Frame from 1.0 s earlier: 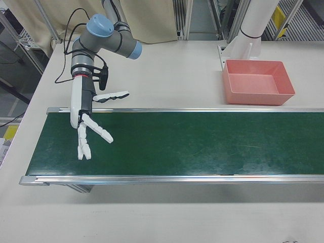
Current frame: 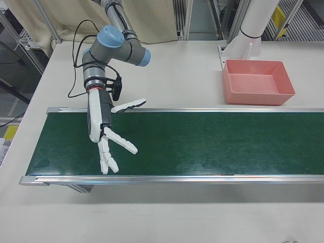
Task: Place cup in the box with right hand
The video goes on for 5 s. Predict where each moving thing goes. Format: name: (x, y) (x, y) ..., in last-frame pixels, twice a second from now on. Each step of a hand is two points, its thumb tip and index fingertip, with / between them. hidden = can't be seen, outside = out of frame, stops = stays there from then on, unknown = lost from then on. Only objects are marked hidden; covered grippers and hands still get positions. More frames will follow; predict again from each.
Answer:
blue plastic cup: hidden hidden hidden hidden hidden hidden (295, 131) (262, 131) (229, 131) (194, 131) (165, 130)
white five-fingered robot hand: (146, 100)/(136, 152) (146, 102)/(135, 154) (147, 103)/(135, 155) (148, 105)/(137, 154) (150, 107)/(139, 154) (149, 107)/(138, 154) (148, 108)/(136, 154) (148, 105)/(138, 154) (148, 103)/(140, 153) (149, 103)/(142, 152) (150, 112)/(145, 148)

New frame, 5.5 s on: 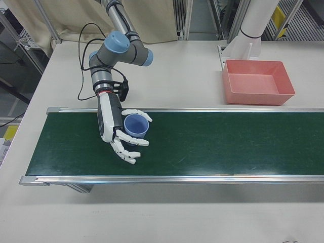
blue plastic cup: (137, 129) (140, 120) (182, 96) (223, 74) (258, 60) (254, 73) (252, 83) (260, 81) (268, 79) (271, 79) (271, 78)
white five-fingered robot hand: (151, 120)/(148, 144) (154, 115)/(154, 137) (191, 87)/(201, 109) (228, 61)/(247, 81) (262, 47)/(284, 60) (266, 34)/(291, 55) (261, 32)/(288, 59) (238, 58)/(263, 79) (214, 84)/(238, 100) (158, 116)/(176, 132) (136, 115)/(126, 153)

